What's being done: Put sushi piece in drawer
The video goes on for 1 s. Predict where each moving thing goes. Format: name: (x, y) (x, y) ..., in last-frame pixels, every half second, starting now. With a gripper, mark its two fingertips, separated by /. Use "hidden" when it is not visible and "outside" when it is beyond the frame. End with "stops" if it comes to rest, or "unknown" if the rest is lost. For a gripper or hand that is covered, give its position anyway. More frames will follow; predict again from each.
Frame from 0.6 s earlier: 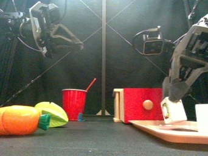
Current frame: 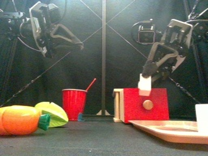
white sushi piece: (145, 85) (143, 74) hidden
right gripper: (144, 77)/(148, 82) (142, 68)/(146, 74) (145, 72)/(150, 78)

